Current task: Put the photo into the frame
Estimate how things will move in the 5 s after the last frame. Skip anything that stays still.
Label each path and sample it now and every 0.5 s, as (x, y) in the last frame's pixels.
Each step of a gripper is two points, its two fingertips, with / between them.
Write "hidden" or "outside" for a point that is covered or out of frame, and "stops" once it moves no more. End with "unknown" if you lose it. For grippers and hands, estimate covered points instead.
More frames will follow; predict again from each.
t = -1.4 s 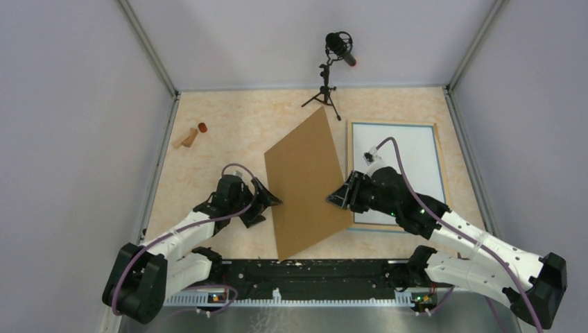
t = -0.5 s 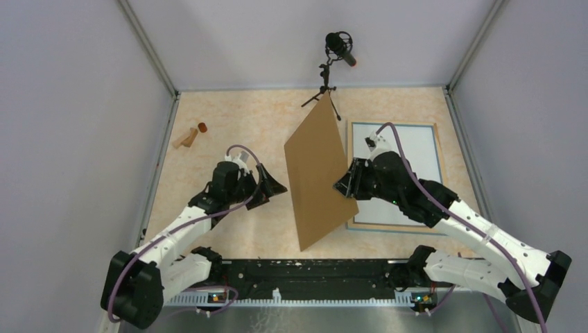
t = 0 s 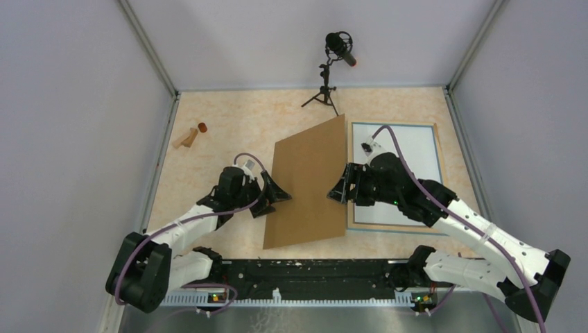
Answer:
brown backing board: (308, 184) (322, 171) (337, 157) (354, 148) (378, 151) (401, 154) (409, 155) (408, 157) (406, 164) (403, 171) (401, 176)
robot's left gripper: (276, 208)/(291, 197) (280, 205)/(293, 194) (279, 204)/(293, 195) (265, 174)/(283, 173) (263, 172)/(283, 174) (264, 172)/(285, 176) (263, 171)/(285, 176) (265, 172)/(286, 178) (265, 173)/(287, 179) stops
robot's right gripper: (329, 193)/(345, 194) (325, 185)/(339, 188) (327, 180)/(327, 180) (375, 160)/(376, 160) (413, 149)/(414, 149) (408, 157)/(409, 156) (402, 161)/(402, 161) (399, 168)/(399, 167) (383, 176)/(399, 168) (340, 179)/(368, 172) (349, 176)/(362, 178)

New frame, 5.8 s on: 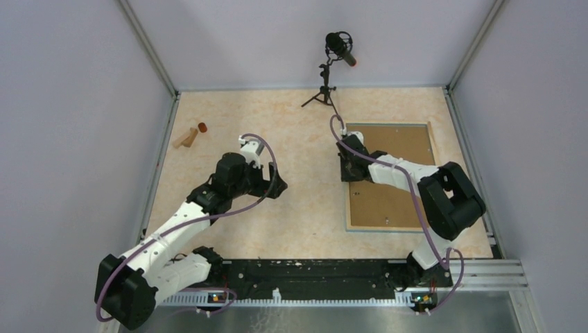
brown backing board: (390, 177) (384, 182) (336, 183) (332, 183) stops
wooden picture frame: (390, 177) (384, 182) (336, 183) (332, 183) stops
robot's left gripper: (264, 181)/(286, 185) (256, 179)/(279, 181) (222, 167)/(248, 163) (224, 168)/(250, 165) (227, 169)/(253, 166) (228, 169)/(254, 166) (228, 169)/(254, 166) (243, 173)/(267, 171) (266, 143)/(289, 142) (276, 151)/(296, 151) (271, 158)/(290, 157)
robot's right gripper: (345, 177)/(348, 177) (333, 191)/(336, 190) (303, 213)/(305, 210) (324, 200)/(349, 196) (360, 206)/(382, 220) (361, 208)/(380, 220) (357, 203)/(374, 215) (353, 202)/(377, 212) (368, 202)/(394, 211) (364, 213)/(390, 221) (362, 220)/(385, 225)

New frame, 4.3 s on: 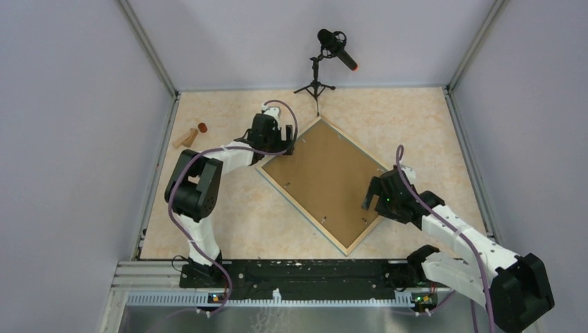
robot's left gripper: (272, 147)/(293, 147) (274, 154)/(294, 153) (269, 159)/(287, 156) (266, 162)/(284, 158) (266, 162)/(283, 158) (266, 162)/(283, 158) (266, 162)/(283, 158) (266, 162)/(283, 158) (266, 162)/(283, 158) (265, 163)/(282, 158) (263, 176)/(278, 168)
robot's right gripper: (364, 204)/(390, 213) (358, 223)/(384, 228) (363, 218)/(384, 224) (365, 219)/(383, 224) (369, 221)/(387, 226) (368, 222)/(388, 225) (365, 219)/(385, 224) (366, 219)/(381, 223) (374, 221)/(380, 223) (375, 221)/(380, 222) (364, 211)/(385, 218)

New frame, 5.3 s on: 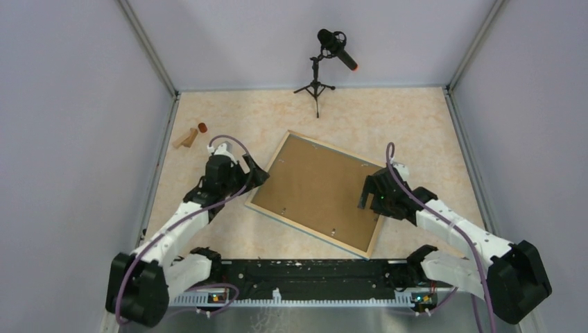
brown backing board: (322, 192) (322, 192) (322, 192) (330, 186) (307, 191) (307, 191) (307, 191) (307, 191) (307, 191) (309, 189) (309, 186)
wooden picture frame: (322, 192) (322, 192) (322, 192) (330, 186) (307, 191) (307, 191) (307, 191) (307, 191) (307, 191) (309, 189) (309, 186)
robot's left gripper: (248, 184)/(267, 175) (260, 215)/(274, 203) (276, 220)/(292, 211) (276, 201)/(295, 191) (252, 187)/(271, 175) (251, 182)/(268, 170) (252, 182)/(269, 170) (252, 185)/(264, 176) (255, 184)/(258, 182) (257, 182)/(257, 182) (258, 180)/(258, 180)
robot's right gripper: (361, 203)/(386, 210) (359, 165)/(387, 166) (366, 151)/(390, 154) (362, 167)/(383, 173) (343, 204)/(364, 209) (356, 205)/(373, 206) (353, 204)/(370, 204) (353, 202)/(366, 201) (354, 202)/(364, 201) (357, 200)/(363, 200) (356, 190)/(362, 190)

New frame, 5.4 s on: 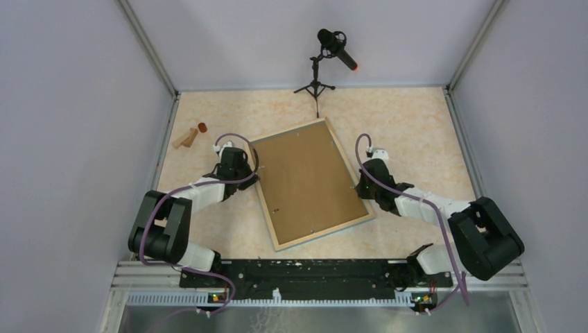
robot's left gripper: (258, 179)/(258, 179) (258, 179)/(258, 179) (258, 179)/(258, 179) (257, 178)/(257, 178) (264, 172)/(264, 172) (275, 158)/(275, 158) (274, 159)/(274, 159) (274, 158)/(274, 158) (274, 159)/(274, 159) (274, 158)/(274, 158) (265, 165)/(277, 160)
robot's right gripper: (359, 188)/(361, 188) (354, 190)/(363, 191) (355, 187)/(362, 188) (358, 184)/(359, 184) (360, 202)/(361, 202) (350, 194)/(370, 199) (354, 154)/(373, 161) (357, 152)/(373, 159) (361, 151)/(370, 156) (365, 150)/(365, 150) (359, 162)/(378, 166)

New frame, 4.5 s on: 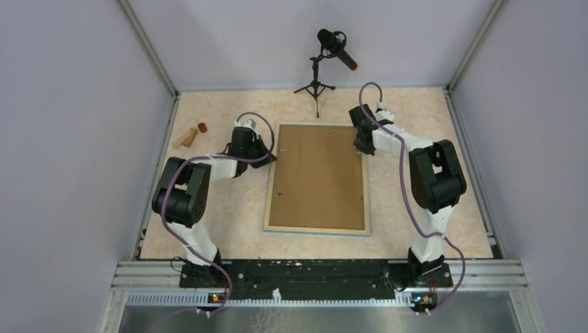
robot's left gripper: (274, 158)/(274, 158) (264, 165)/(277, 159) (277, 213)/(292, 205) (292, 253)/(306, 240) (300, 240)/(306, 228) (300, 234)/(302, 230) (279, 217)/(282, 215) (260, 201)/(260, 201) (248, 211)/(267, 206) (255, 204)/(263, 201) (260, 198)/(263, 197)
robot's right gripper: (365, 150)/(365, 150) (359, 163)/(378, 166) (363, 181)/(374, 181) (365, 181)/(365, 181) (368, 195)/(369, 195) (368, 205)/(369, 205) (363, 182)/(387, 187) (369, 163)/(394, 168) (364, 152)/(381, 154) (376, 175)/(377, 175) (369, 188)/(390, 198)

